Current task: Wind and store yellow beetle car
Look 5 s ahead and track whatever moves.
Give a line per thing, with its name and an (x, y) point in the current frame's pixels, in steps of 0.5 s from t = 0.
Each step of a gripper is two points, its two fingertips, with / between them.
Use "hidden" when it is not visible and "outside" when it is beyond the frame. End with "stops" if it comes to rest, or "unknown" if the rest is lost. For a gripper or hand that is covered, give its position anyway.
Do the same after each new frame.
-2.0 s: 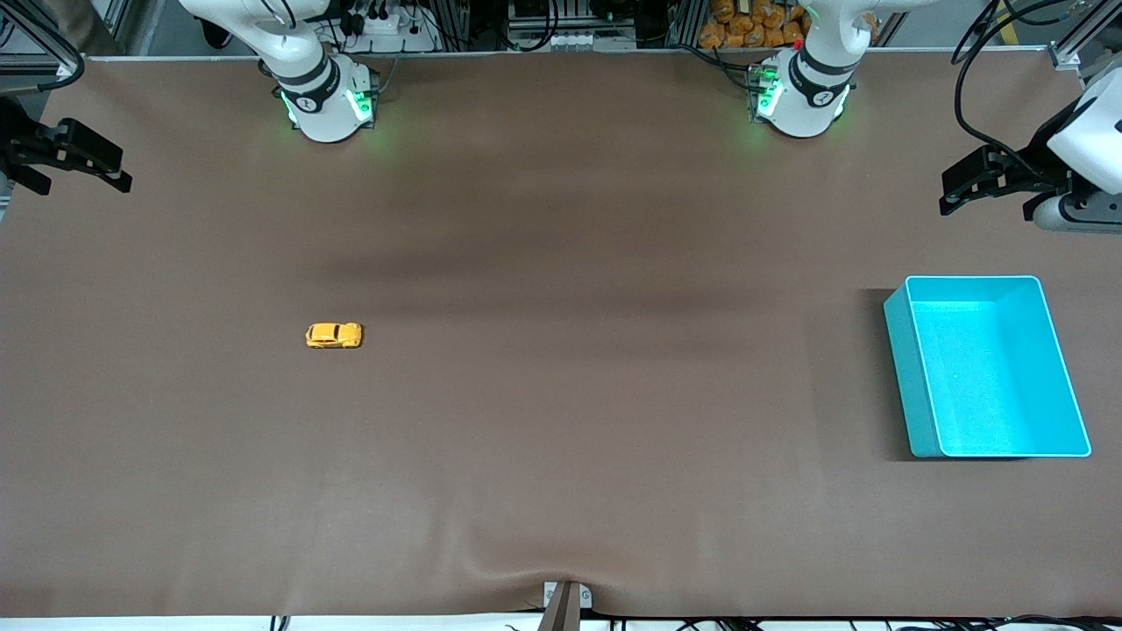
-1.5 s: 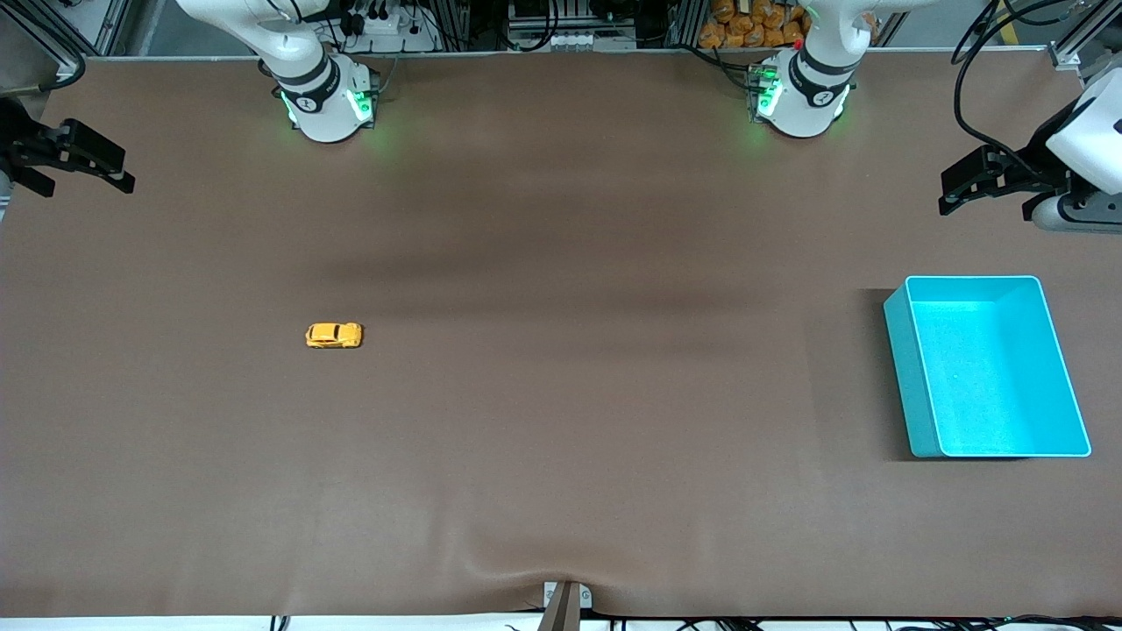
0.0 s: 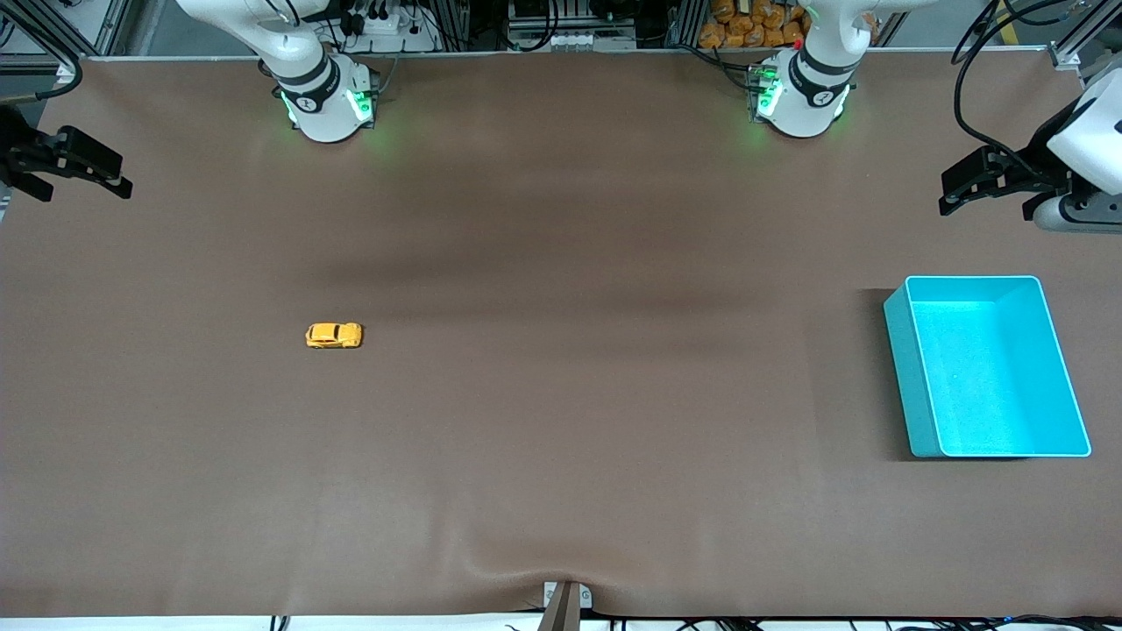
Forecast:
yellow beetle toy car: (333, 335) (333, 335) (333, 335) (333, 335) (333, 335) (333, 335) (333, 335) (333, 335) (333, 335) (332, 335) (302, 336)
robot's right gripper: (53, 194)/(127, 191) (57, 197)/(131, 191) (108, 229)/(178, 214) (195, 274)/(252, 248) (250, 299)/(286, 259) (287, 333)/(303, 287) (311, 346)/(320, 304) (322, 351)/(330, 314) (330, 346)/(334, 326) (328, 346)/(333, 326) (295, 347)/(300, 327)

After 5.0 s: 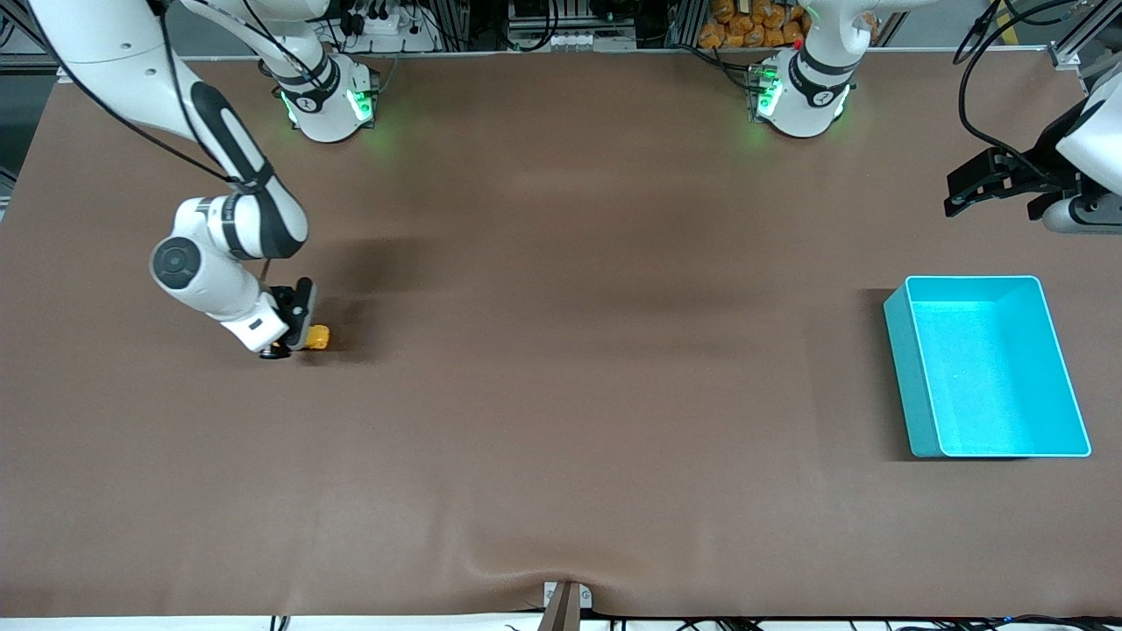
yellow beetle toy car: (301, 337) (246, 334) (220, 330) (315, 345) (555, 368) (781, 381) (852, 382) stops
robot's left gripper: (950, 210)/(1026, 212) (952, 210)/(1028, 212) (952, 210)/(1028, 212) (952, 210)/(1028, 212) (952, 210)/(1028, 213) (952, 210)/(1028, 213) (952, 210)/(1028, 213) (952, 210)/(1027, 213) (952, 210)/(1027, 213) (945, 213)/(1020, 213) (917, 236)/(983, 219)
robot's right gripper: (295, 347)/(299, 327) (237, 344)/(243, 324) (210, 341)/(217, 321) (184, 352)/(196, 309) (151, 362)/(164, 315) (123, 374)/(139, 323) (79, 355)/(111, 297) (66, 320)/(121, 267) (65, 288)/(132, 248) (63, 251)/(135, 221) (45, 243)/(117, 217)

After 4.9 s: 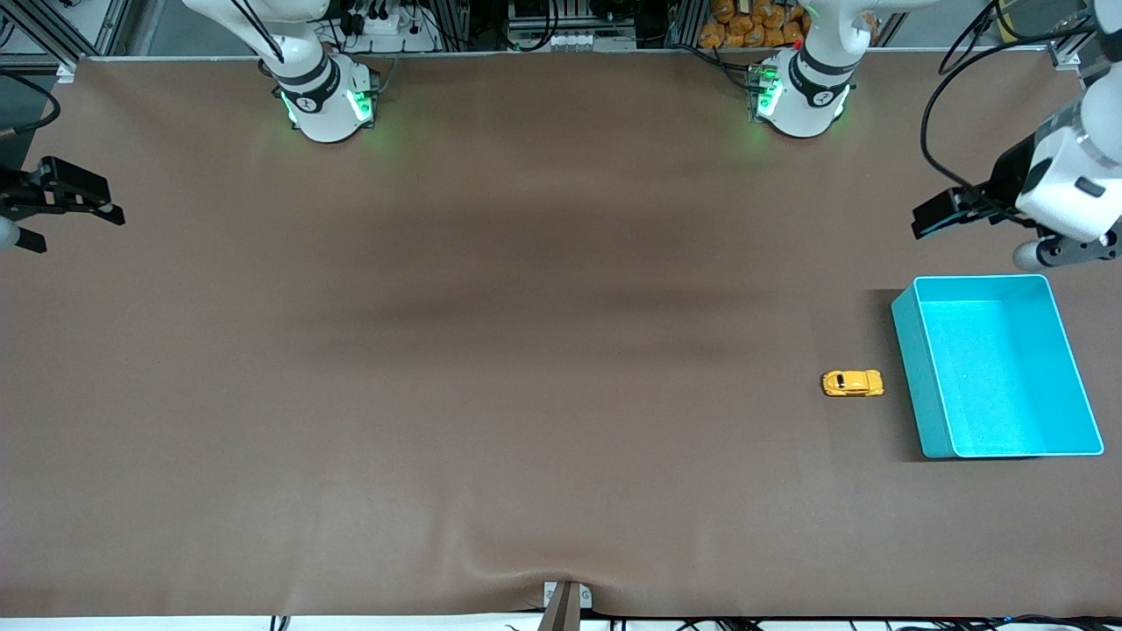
yellow beetle toy car: (852, 382) (852, 382) (852, 382) (852, 382) (852, 382) (852, 382) (852, 382) (852, 382) (852, 382) (852, 382) (880, 363)
robot's left gripper: (919, 231)/(987, 217) (921, 265)/(971, 228) (918, 298)/(948, 248) (917, 335)/(929, 279) (907, 372)/(901, 315) (902, 384)/(891, 330) (882, 385)/(874, 335) (874, 395)/(866, 349) (862, 397)/(856, 352) (857, 393)/(853, 371) (890, 381)/(886, 357)
robot's right gripper: (48, 243)/(120, 217) (30, 238)/(107, 222) (10, 237)/(92, 227) (18, 237)/(99, 232) (43, 228)/(122, 226) (42, 230)/(120, 228) (48, 226)/(127, 223) (44, 222)/(123, 219) stops

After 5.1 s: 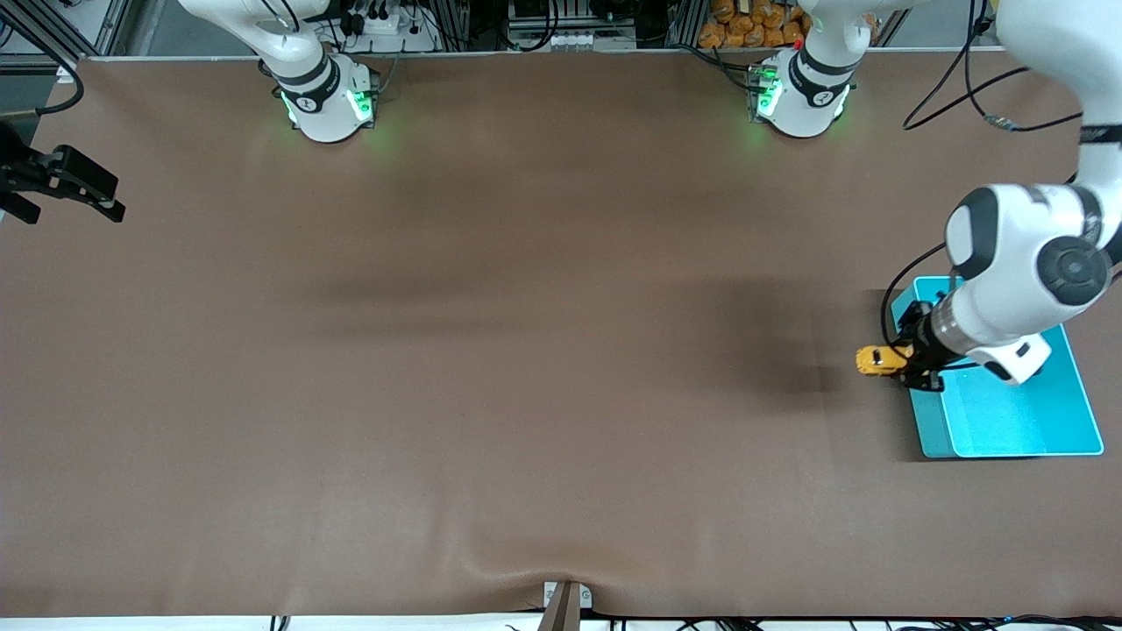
yellow beetle toy car: (885, 359) (935, 325) (979, 312) (1014, 305) (1019, 324) (1011, 341) (991, 356) (977, 370) stops
robot's left gripper: (896, 375)/(893, 350) (941, 343)/(944, 317) (985, 323)/(997, 300) (1012, 311)/(1033, 295) (1018, 325)/(1043, 317) (1000, 347)/(1024, 343) (976, 363)/(1000, 361) (961, 373)/(984, 372) (954, 383)/(994, 381) (969, 388)/(1022, 386) (956, 365)/(1013, 358)

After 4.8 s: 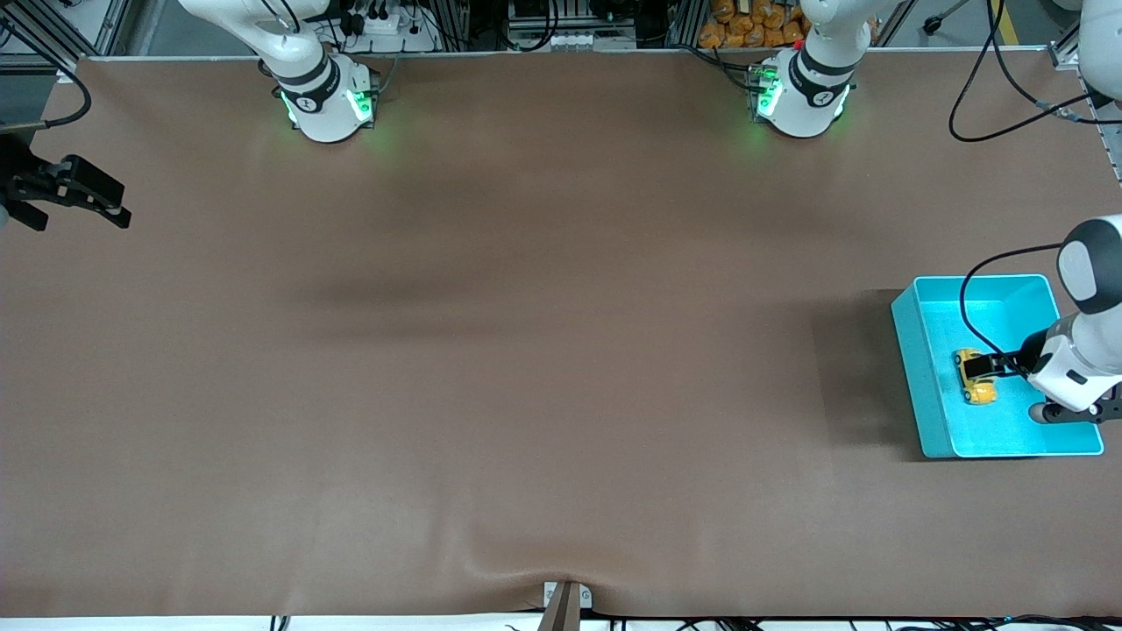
robot's left gripper: (970, 375)/(1026, 370) (922, 354)/(978, 343) (868, 317)/(926, 302) (883, 261)/(950, 245) (907, 234)/(979, 222) (933, 222)/(1008, 213) (945, 211)/(1022, 203) (952, 201)/(1029, 194) stops

